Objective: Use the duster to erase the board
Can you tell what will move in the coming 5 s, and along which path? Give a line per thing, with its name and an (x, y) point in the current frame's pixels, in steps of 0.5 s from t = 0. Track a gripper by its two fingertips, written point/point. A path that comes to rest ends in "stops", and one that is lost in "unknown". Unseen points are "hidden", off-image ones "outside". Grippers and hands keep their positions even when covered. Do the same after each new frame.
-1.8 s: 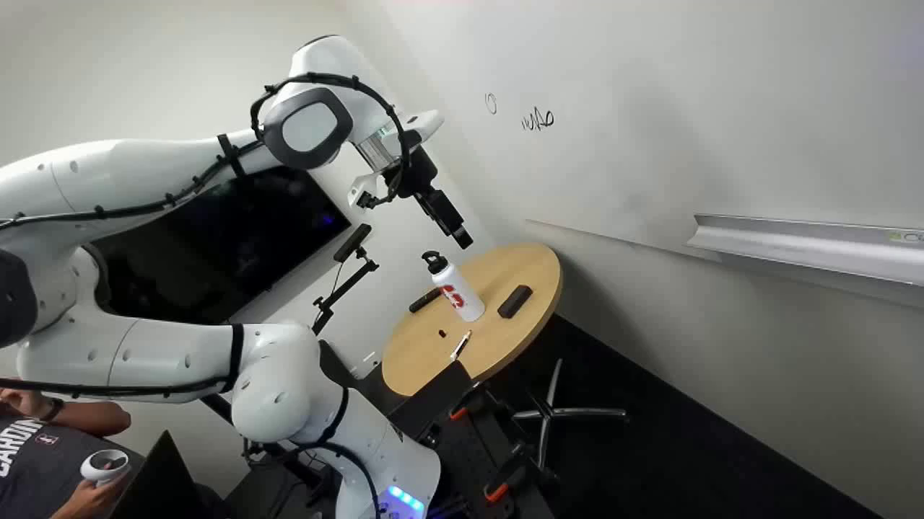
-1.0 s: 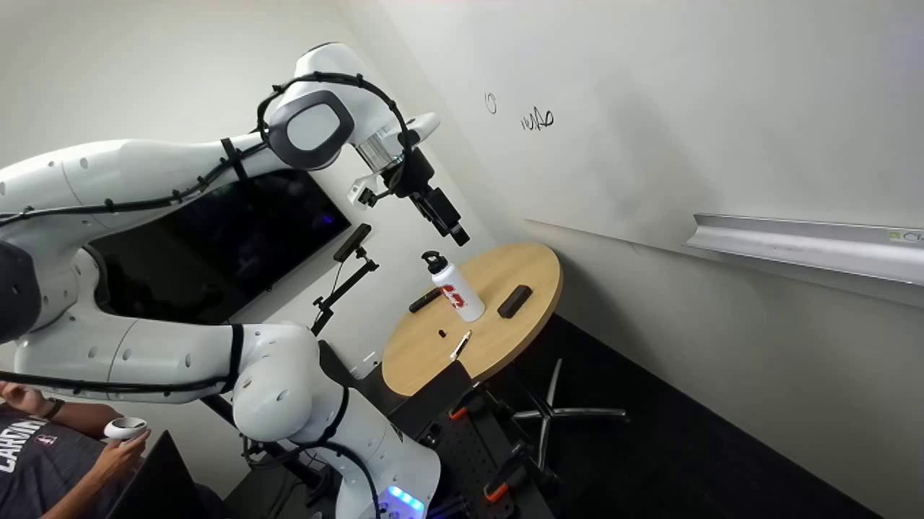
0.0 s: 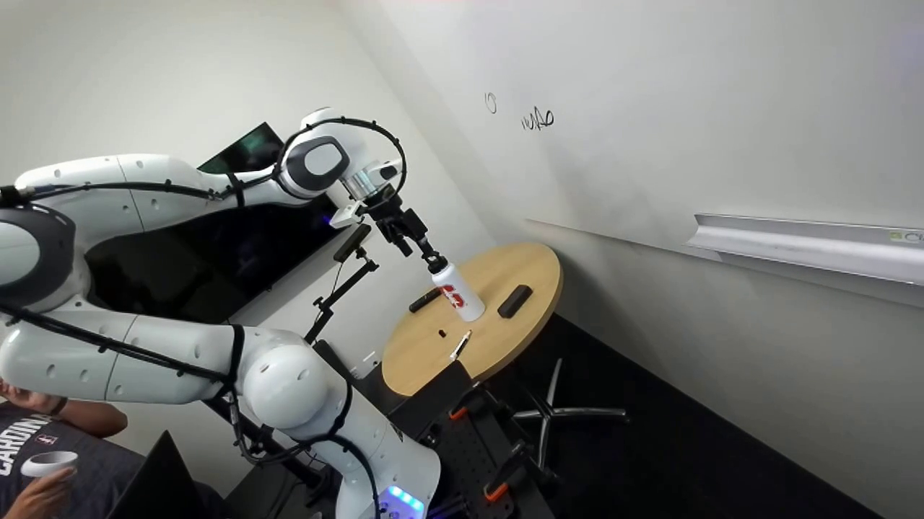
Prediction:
gripper: (430, 252)/(411, 254) (438, 253)/(419, 253) (465, 274)/(447, 270) (487, 282)/(469, 278) (487, 282)/(469, 279) (493, 288)/(478, 285) (506, 296)/(490, 293) (514, 297)/(499, 293) (518, 297)/(503, 293) (520, 299)/(505, 295) (520, 299)/(511, 297)

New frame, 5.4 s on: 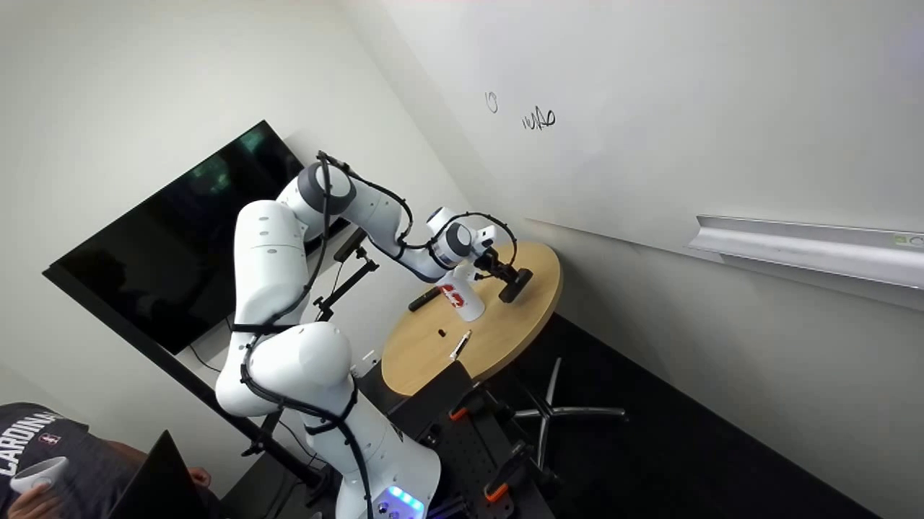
black whiteboard duster: (515, 285) (505, 238) (496, 196) (500, 185) (507, 157) (503, 140) (500, 135) (500, 132) (508, 129) (523, 126) (520, 122)
gripper: (521, 285)/(513, 284) (513, 241)/(505, 239) (496, 193)/(490, 194) (501, 189)/(496, 188) (510, 151)/(505, 145) (507, 143)/(502, 135) (503, 133)/(495, 130) (503, 132)/(495, 129) (509, 132)/(502, 125) (525, 129)/(518, 119) (522, 128)/(515, 117)

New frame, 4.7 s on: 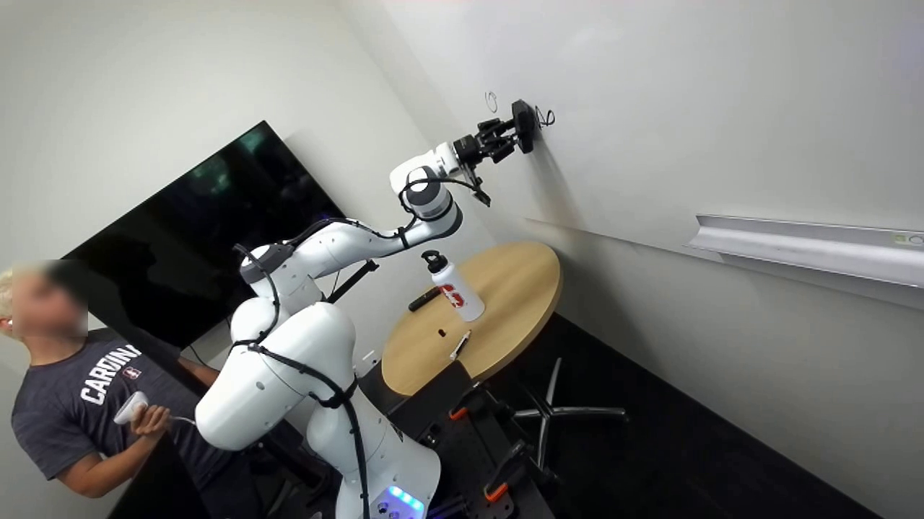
black whiteboard duster: (524, 125) (518, 121) (520, 120) (531, 127) (551, 136) (563, 138) (550, 131) (516, 128) (505, 165) (492, 204) (481, 236)
gripper: (525, 129)/(518, 119) (519, 124)/(511, 113) (520, 121)/(512, 111) (533, 131)/(526, 119) (552, 142)/(546, 128) (564, 144)/(560, 129) (551, 136)/(545, 122) (519, 129)/(511, 119) (506, 168)/(503, 160) (496, 203)/(492, 198) (496, 205)/(492, 200)

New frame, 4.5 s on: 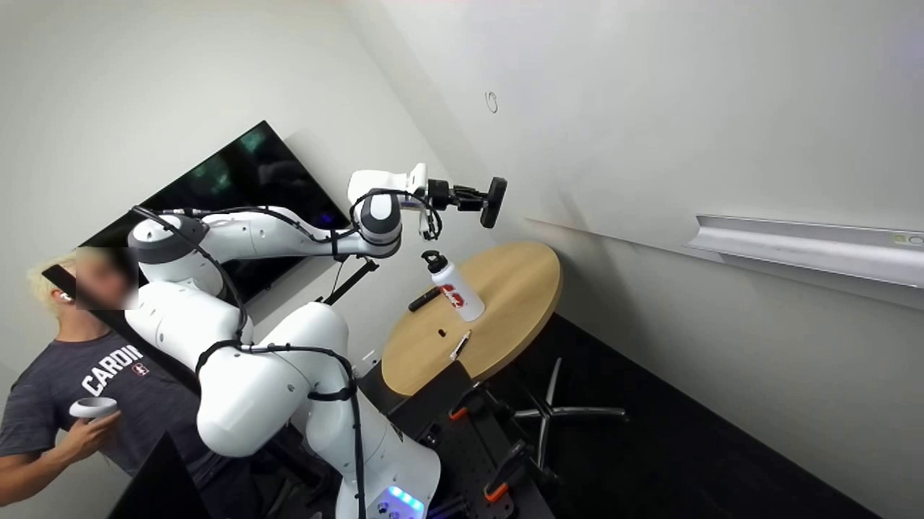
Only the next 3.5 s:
black whiteboard duster: (492, 202) (481, 234) (471, 267) (461, 298) (472, 316) (487, 336) stops
gripper: (496, 202)/(492, 197) (496, 204)/(492, 199) (481, 250)/(476, 246) (465, 298)/(459, 294) (474, 323)/(469, 317) (488, 327)/(481, 320) (497, 315)/(486, 305) (504, 295)/(489, 290)

